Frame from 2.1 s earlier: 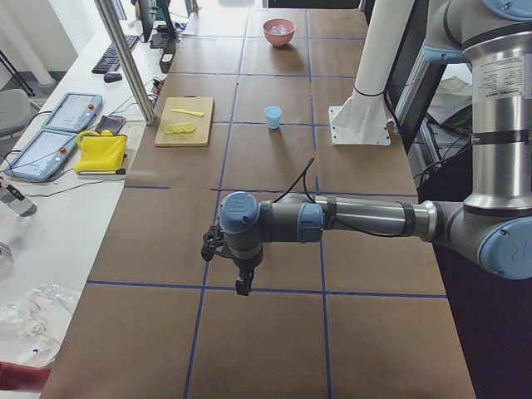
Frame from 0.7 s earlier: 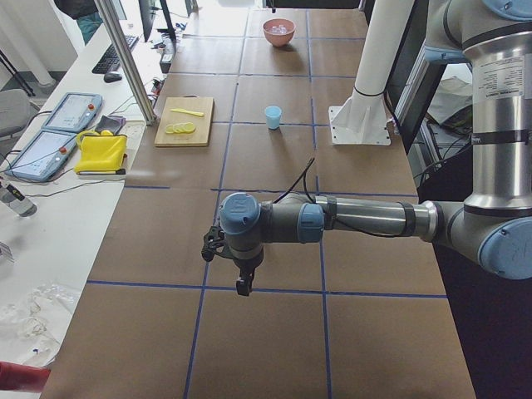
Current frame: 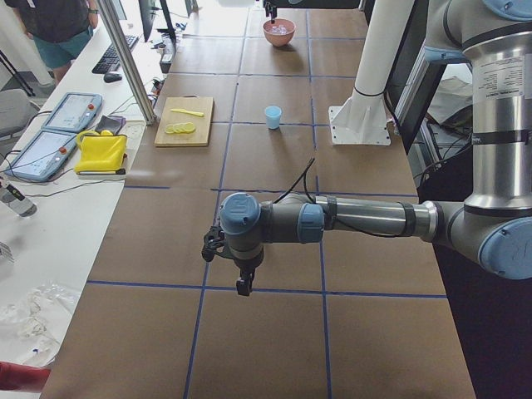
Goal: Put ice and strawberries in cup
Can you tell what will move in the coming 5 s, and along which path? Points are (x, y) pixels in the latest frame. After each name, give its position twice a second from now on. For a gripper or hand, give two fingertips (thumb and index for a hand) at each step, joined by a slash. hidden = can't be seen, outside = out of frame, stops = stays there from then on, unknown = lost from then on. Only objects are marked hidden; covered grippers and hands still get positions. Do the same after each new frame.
hand on the left: (31, 36)/(30, 39) (68, 61)/(70, 64) outside outside outside outside outside outside outside outside outside
hand on the right: (91, 26)/(93, 29) (85, 54)/(90, 57) (99, 70)/(106, 72) (111, 73)/(119, 75) stops
robot's right gripper: (274, 26)/(269, 20) (275, 30)/(271, 24) (276, 31)/(272, 25) (277, 32)/(273, 26) (277, 32)/(275, 29) (275, 30)/(274, 28) (267, 26)/(266, 24) (259, 39)/(259, 38) (260, 70)/(260, 68) (268, 94)/(269, 91) (270, 109)/(271, 106)

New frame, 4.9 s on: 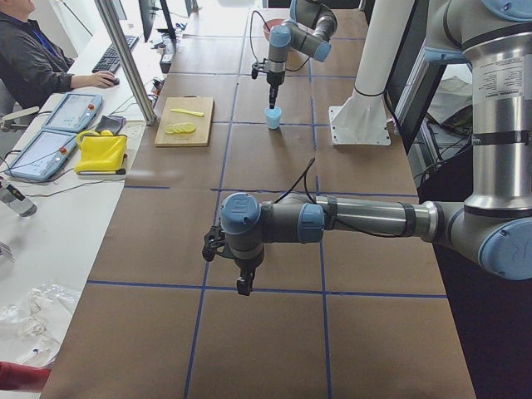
hand on the left: outside outside outside outside outside outside (92, 33)/(96, 37) (102, 36)/(106, 39) (106, 40)/(111, 43) (106, 45)/(111, 47) (106, 49)/(111, 52)
robot's right gripper: (270, 108)/(271, 106) (270, 110)/(271, 106) (270, 111)/(272, 100) (266, 99)/(268, 89) (259, 59)/(257, 51) (268, 29)/(261, 23) (279, 21)/(270, 15) (280, 21)/(269, 16) (286, 24)/(273, 20) (288, 28)/(275, 25) (289, 29)/(276, 27)

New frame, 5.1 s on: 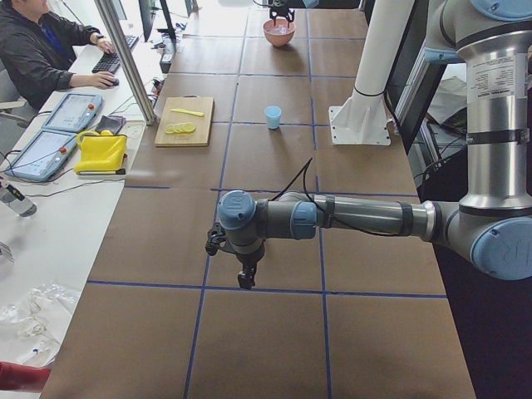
robot's right gripper: (289, 30)/(277, 28) (289, 31)/(278, 30) (289, 31)/(279, 30) (287, 32)/(281, 31) (285, 32)/(281, 32) (284, 29)/(280, 28) (276, 25)/(273, 23) (265, 27)/(264, 26) (262, 48)/(262, 46) (269, 78)/(269, 75) (274, 101)/(275, 97)

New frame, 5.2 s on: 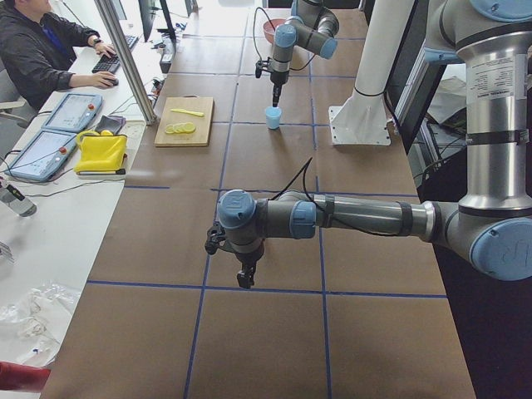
robot's right gripper: (273, 106)/(274, 103) (274, 110)/(274, 106) (273, 112)/(274, 103) (270, 109)/(272, 96) (266, 76)/(264, 64) (266, 44)/(261, 35) (275, 30)/(269, 22) (281, 26)/(275, 19) (281, 30)/(276, 23) (283, 29)/(279, 23) (285, 32)/(281, 26)

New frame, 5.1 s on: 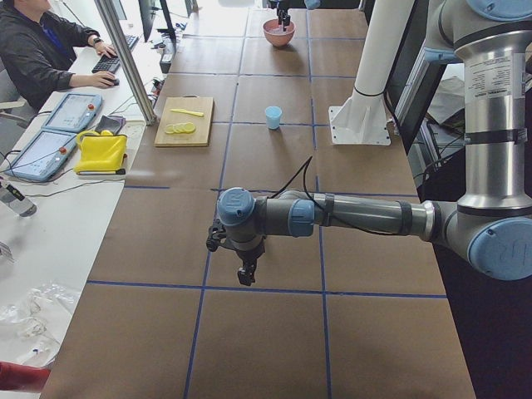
hand on the left: (106, 55)/(112, 57) (106, 55)/(112, 57) (106, 55)/(112, 57) (106, 55)/(112, 57) (106, 55)/(112, 57) (106, 55)/(112, 57) (104, 52)/(110, 54) (95, 41)/(101, 43) (84, 36)/(90, 38) (69, 43)/(76, 44) outside
hand on the right: (109, 76)/(116, 78) (109, 76)/(116, 78) (109, 76)/(116, 78) (109, 76)/(116, 78) (109, 76)/(116, 78) (109, 76)/(116, 78) (108, 76)/(115, 78) (103, 74)/(110, 75) (96, 72)/(104, 73) (88, 71)/(95, 72) (83, 53)/(89, 56)
robot's right gripper: (285, 32)/(281, 27) (284, 32)/(282, 29) (279, 29)/(278, 27) (263, 23)/(262, 21) (252, 30)/(251, 28) (252, 61)/(251, 59) (260, 90)/(260, 87) (268, 105)/(269, 102) (271, 108)/(271, 105) (275, 112)/(275, 105) (275, 113)/(276, 104)

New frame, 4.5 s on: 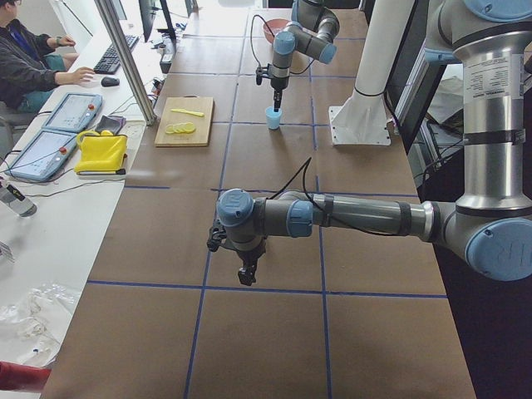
hand on the right: (87, 71)/(95, 72) (82, 51)/(89, 54) (77, 32)/(83, 36) (72, 13)/(77, 18) outside outside outside outside outside outside outside
robot's left gripper: (253, 280)/(263, 253) (252, 280)/(262, 253) (252, 280)/(262, 253) (250, 279)/(261, 252) (239, 268)/(251, 242) (222, 253)/(236, 229) (214, 247)/(230, 224) (229, 229)/(241, 207) (250, 233)/(257, 212) (258, 238)/(263, 218) (262, 236)/(266, 217)
robot's right gripper: (275, 112)/(275, 105) (275, 113)/(276, 104) (275, 113)/(275, 103) (260, 101)/(261, 89) (248, 61)/(247, 51) (254, 24)/(248, 16) (270, 2)/outside outside stops

